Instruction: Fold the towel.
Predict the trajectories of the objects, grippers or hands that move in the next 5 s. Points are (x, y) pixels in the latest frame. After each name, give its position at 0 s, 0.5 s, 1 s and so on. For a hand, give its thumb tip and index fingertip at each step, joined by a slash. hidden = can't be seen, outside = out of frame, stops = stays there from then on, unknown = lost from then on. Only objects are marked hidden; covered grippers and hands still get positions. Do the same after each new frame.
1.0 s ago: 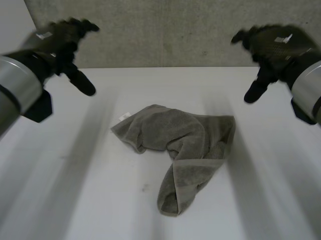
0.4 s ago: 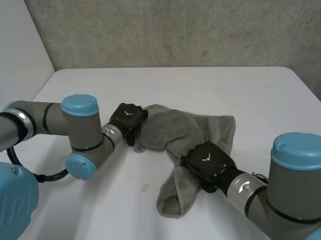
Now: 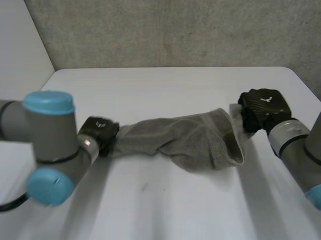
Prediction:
gray towel: (187, 140) (183, 161) (176, 170) (167, 151) (171, 40) (175, 125) (176, 143) (176, 143) (176, 130) (179, 85) (182, 121)
left robot hand: (106, 154)/(117, 135) (110, 216)/(127, 181) (116, 158)/(128, 125) (127, 132)/(137, 110) (102, 71)/(107, 51) (113, 175)/(124, 142) (123, 168)/(134, 141) (123, 157)/(135, 138) (112, 135)/(122, 117) (97, 58)/(103, 40) (96, 135)/(103, 119)
right robot hand: (248, 131)/(241, 110) (254, 153)/(243, 134) (276, 170)/(258, 150) (260, 112)/(250, 93) (271, 49)/(267, 28) (274, 137)/(264, 118) (273, 158)/(262, 139) (273, 160)/(262, 141) (275, 133)/(266, 113) (279, 53)/(276, 31) (271, 131)/(262, 111)

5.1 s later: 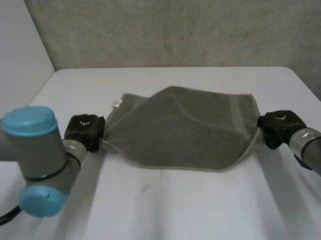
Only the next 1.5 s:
gray towel: (183, 128) (192, 142) (196, 145) (201, 143)
left robot hand: (95, 150)/(103, 135) (84, 159)/(95, 139) (102, 146)/(113, 126) (117, 127)/(124, 113)
right robot hand: (269, 146)/(260, 127) (299, 152)/(287, 131) outside (296, 127)/(289, 110)

